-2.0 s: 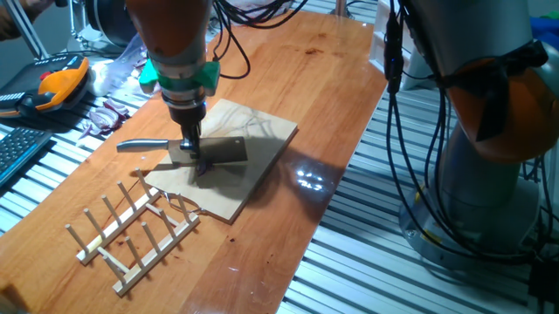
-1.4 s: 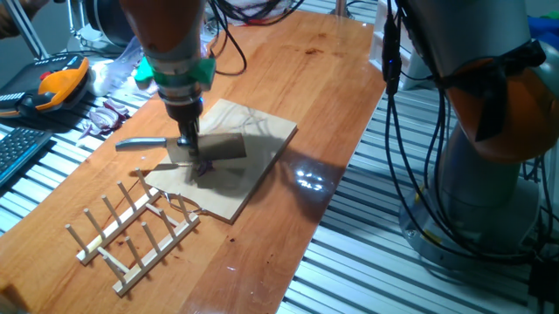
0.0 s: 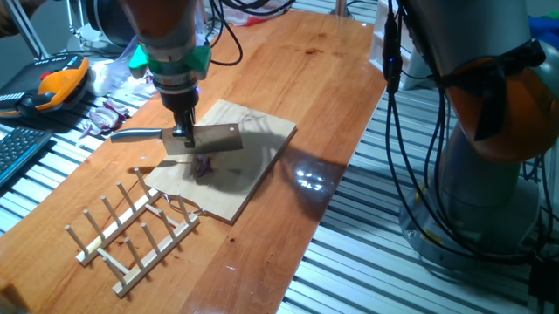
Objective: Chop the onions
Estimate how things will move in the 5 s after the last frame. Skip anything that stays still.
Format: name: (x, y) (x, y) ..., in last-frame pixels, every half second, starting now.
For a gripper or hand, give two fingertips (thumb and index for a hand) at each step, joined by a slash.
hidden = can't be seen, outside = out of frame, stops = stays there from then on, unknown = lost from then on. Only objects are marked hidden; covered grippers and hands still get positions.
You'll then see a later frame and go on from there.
steel cleaver: (186, 139) (189, 144) (190, 144) (186, 138) (188, 140) (190, 142) (188, 147) (187, 152) (188, 156) (186, 154) (181, 152)
gripper: (188, 146)/(189, 145) (192, 151)/(192, 150) (191, 152)/(191, 152) (189, 145)/(189, 145) (191, 146)/(192, 146) (191, 150)/(191, 150) (183, 149)/(183, 148) (188, 160)/(188, 159) (189, 164)/(189, 163) (189, 163)/(189, 162) (185, 158)/(185, 157)

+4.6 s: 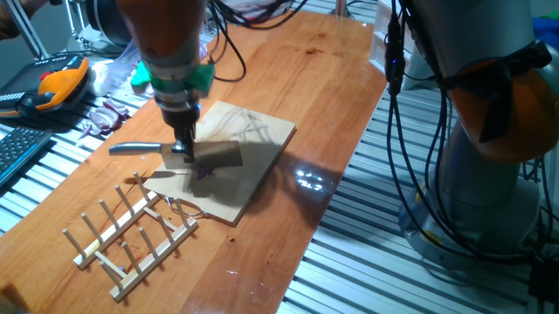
steel cleaver: (185, 154) (180, 152) (173, 151) (162, 151) (160, 150) (162, 145) (165, 132) (170, 122) (171, 120) (164, 128) (156, 152)
human hand: outside outside outside outside outside outside (31, 122)/(47, 126) (128, 128)/(151, 133) (145, 147)/(167, 154) outside outside
gripper: (187, 160)/(188, 160) (184, 159)/(185, 158) (175, 159)/(175, 158) (158, 157)/(158, 156) (157, 156)/(158, 156) (157, 150)/(158, 150) (162, 138)/(162, 138) (168, 129)/(169, 129) (169, 127)/(170, 127) (162, 134)/(163, 134) (155, 156)/(156, 156)

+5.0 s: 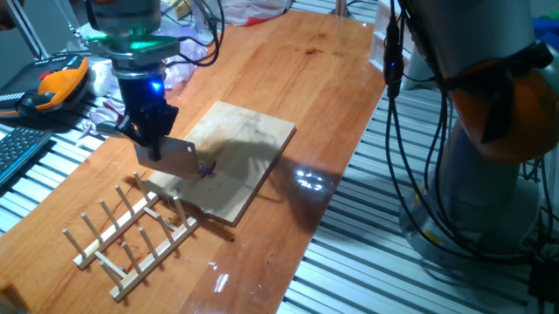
steel cleaver: (156, 152) (156, 151) (156, 151) (157, 150) (157, 149) (157, 149) (156, 148) (151, 147) (134, 166) (129, 176) (130, 176)
gripper: (155, 156)/(156, 156) (152, 157)/(153, 157) (153, 154)/(154, 154) (154, 153)/(154, 153) (154, 153)/(155, 153) (154, 153)/(155, 153) (154, 152)/(154, 152) (149, 151)/(150, 151) (131, 168)/(131, 168) (123, 181)/(124, 180) (128, 177)/(129, 176)

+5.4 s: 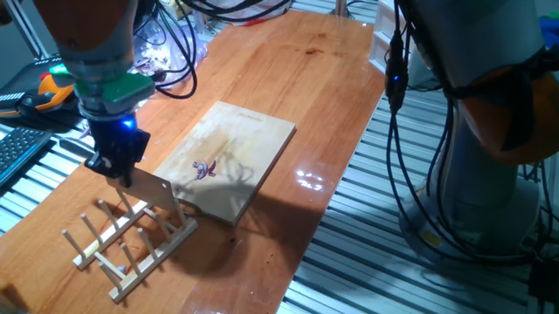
wooden peg rack: (132, 238) (132, 238) (130, 237) (122, 231) (118, 236) stops
gripper: (125, 182)/(125, 181) (125, 176)/(126, 176) (126, 181)/(127, 181) (129, 186)/(130, 185) (126, 184)/(127, 184) (131, 179)/(131, 178) (131, 180)/(132, 180) (132, 185)/(133, 184) (132, 189)/(133, 188) (129, 200)/(136, 195) (122, 199)/(134, 190)

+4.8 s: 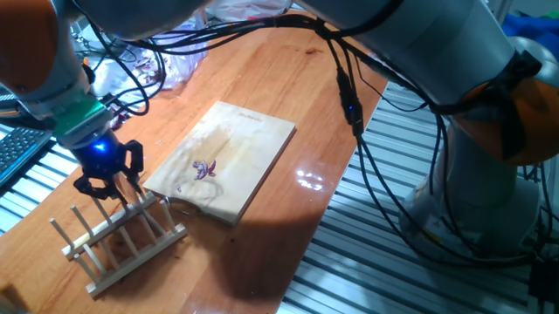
steel cleaver: (125, 189) (125, 189) (122, 182) (124, 184) (125, 188) (126, 192) (127, 198) (131, 205) stops
gripper: (124, 199)/(137, 190) (125, 196)/(129, 194) (130, 191)/(131, 190) (135, 188)/(136, 188) (135, 193)/(136, 192) (137, 196)/(138, 195) (136, 204)/(138, 202) (131, 207)/(143, 197) (133, 178)/(140, 172) (153, 152)/(153, 152) (155, 148)/(155, 148)

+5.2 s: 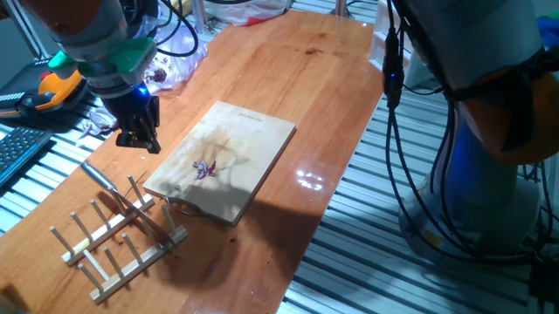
human hand: outside outside (4, 133)/(11, 143) outside (18, 129)/(24, 138) outside outside outside outside outside outside
gripper: (153, 149)/(153, 149) (151, 152)/(151, 152) (151, 152)/(151, 152) (151, 151)/(151, 151) (150, 152)/(150, 152) (149, 152)/(149, 152) (147, 154)/(147, 154) stops

